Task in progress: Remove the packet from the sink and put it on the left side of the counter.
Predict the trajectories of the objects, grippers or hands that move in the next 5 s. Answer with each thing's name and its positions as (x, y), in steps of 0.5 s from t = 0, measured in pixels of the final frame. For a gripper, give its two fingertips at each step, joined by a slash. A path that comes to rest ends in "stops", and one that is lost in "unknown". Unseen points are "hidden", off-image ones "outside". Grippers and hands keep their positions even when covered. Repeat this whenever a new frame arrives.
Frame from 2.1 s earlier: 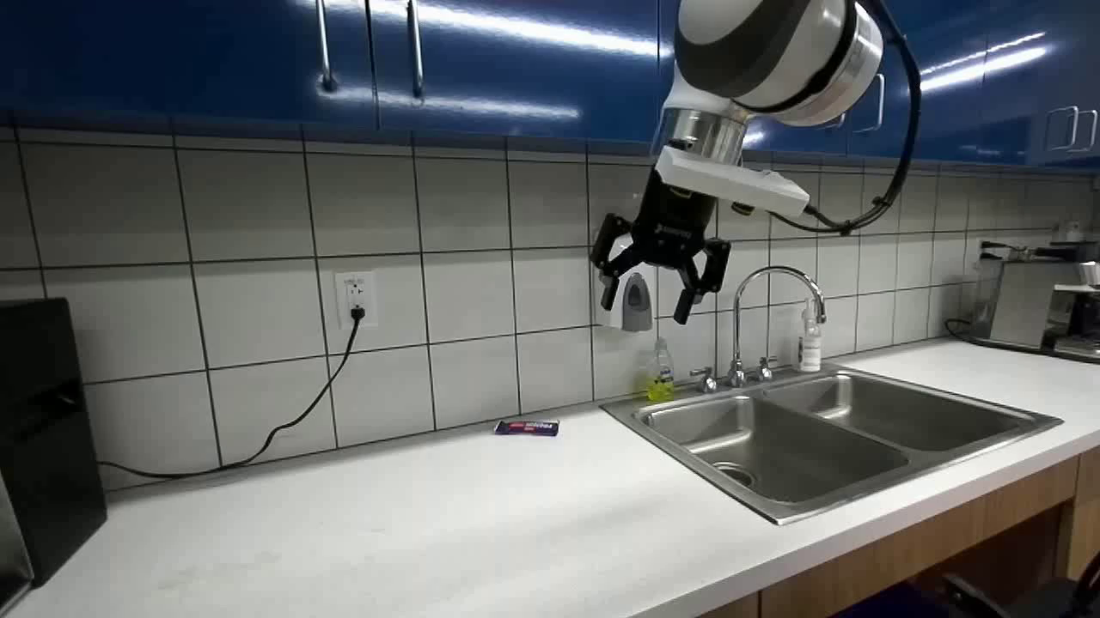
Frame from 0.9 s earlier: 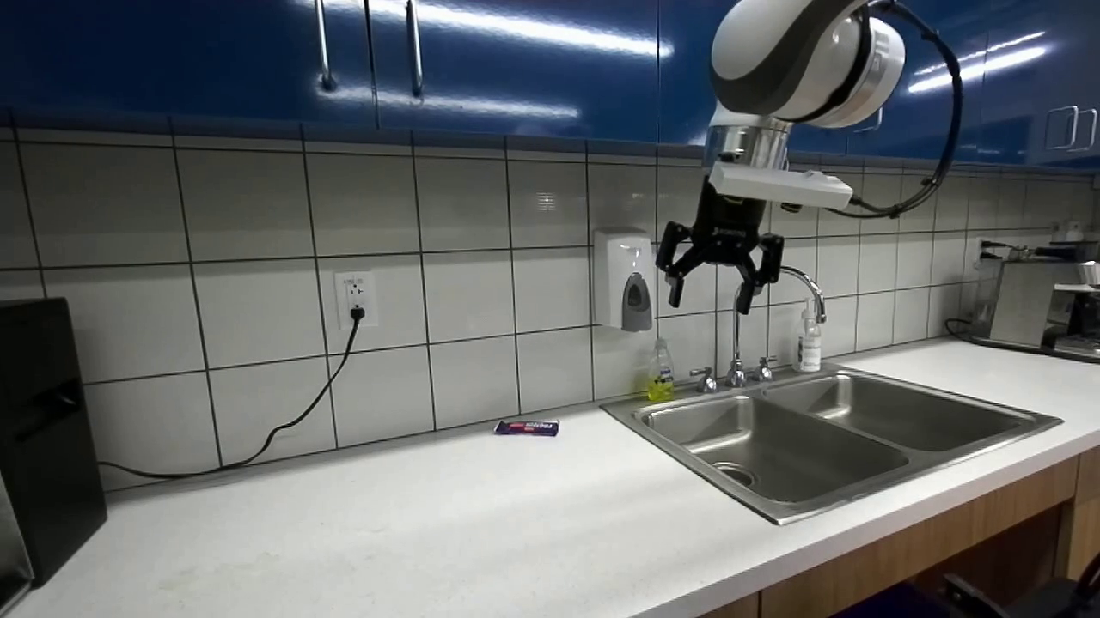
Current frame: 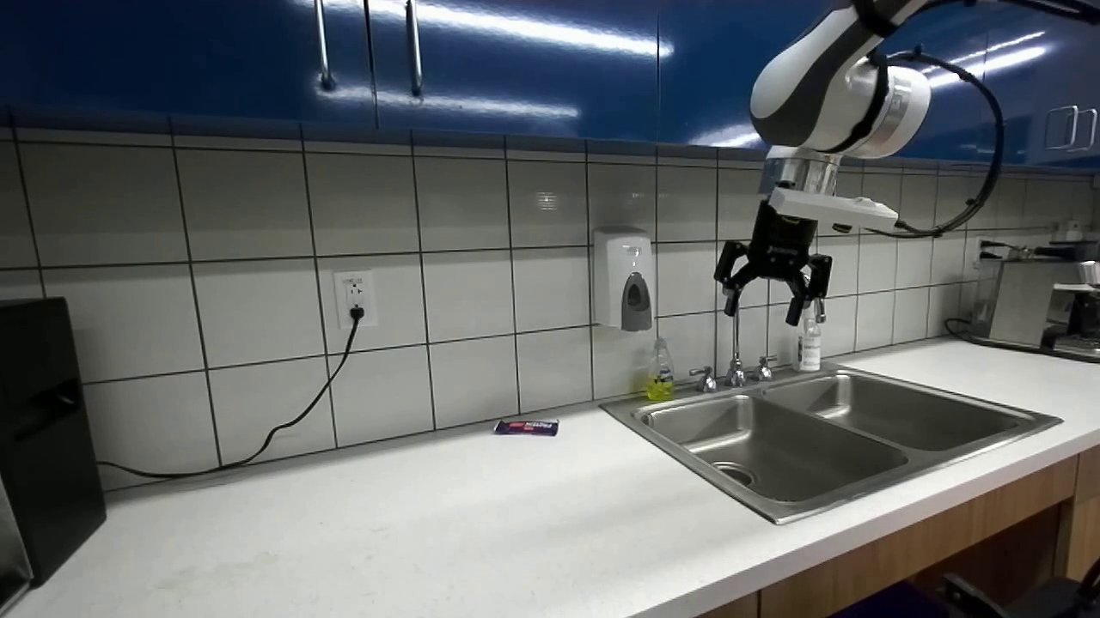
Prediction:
gripper: (788, 323)/(732, 316) (806, 331)/(752, 328) (800, 337)/(749, 334) (796, 367)/(747, 363) (810, 388)/(761, 385) (823, 408)/(774, 405) (813, 430)/(766, 427) (809, 453)/(763, 450) (808, 467)/(763, 464) stops

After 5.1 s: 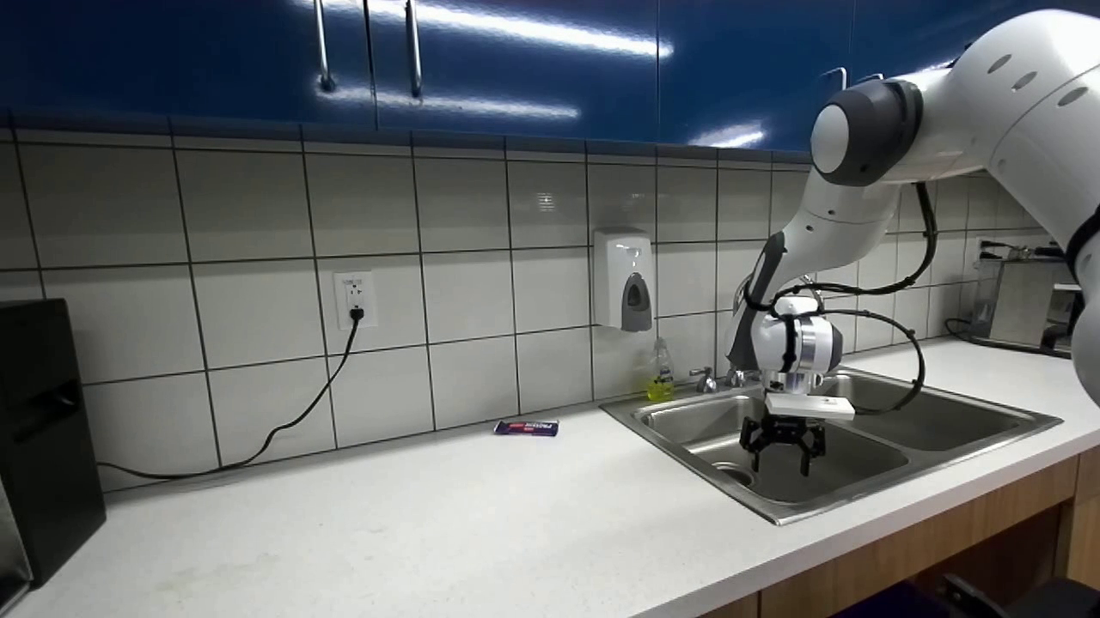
gripper: (802, 473)/(758, 471) (802, 475)/(756, 471) (797, 486)/(750, 476) (791, 494)/(745, 476) (782, 494)/(745, 471) (790, 501)/(759, 477) (793, 513)/(765, 488) (791, 517)/(765, 492) (789, 521)/(767, 500) (778, 514)/(769, 506) (777, 512)/(768, 504)

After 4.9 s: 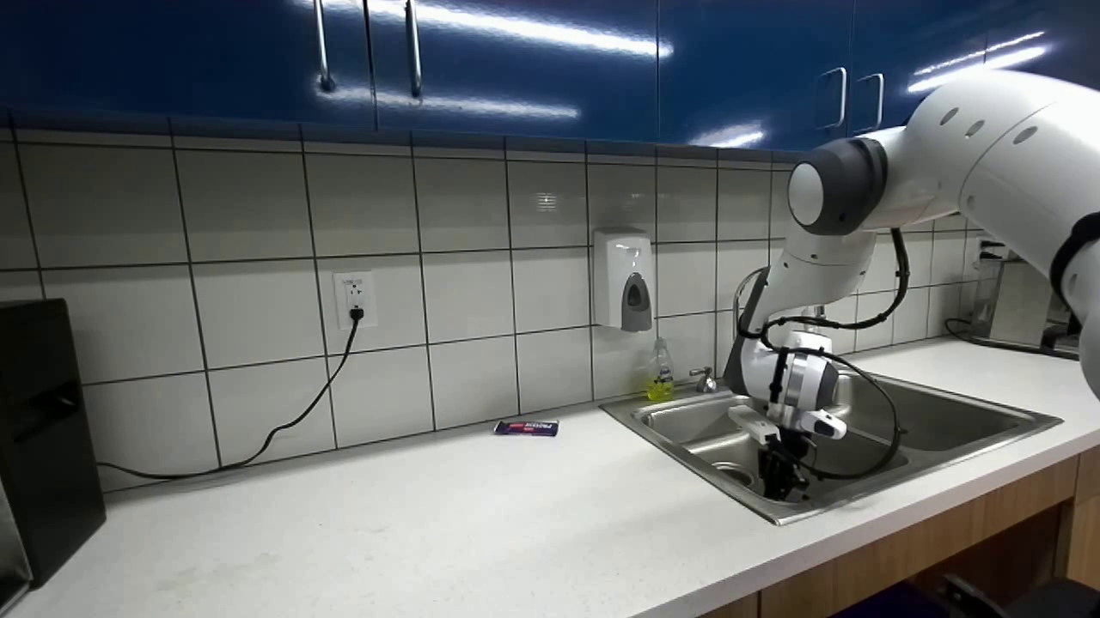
dark snack bar packet: hidden (755, 481) (741, 439) (736, 445) (732, 455) (724, 468) (702, 488) (689, 504) stops
gripper: (778, 514)/(769, 506) (767, 487)/(757, 479) (761, 445)/(750, 437) (768, 423)/(754, 417) (759, 429)/(741, 425) (727, 455)/(709, 455) (699, 483)/(683, 487) (686, 496)/(674, 503) (691, 502)/(678, 510) (701, 486)/(671, 505) (703, 458)/(669, 476)

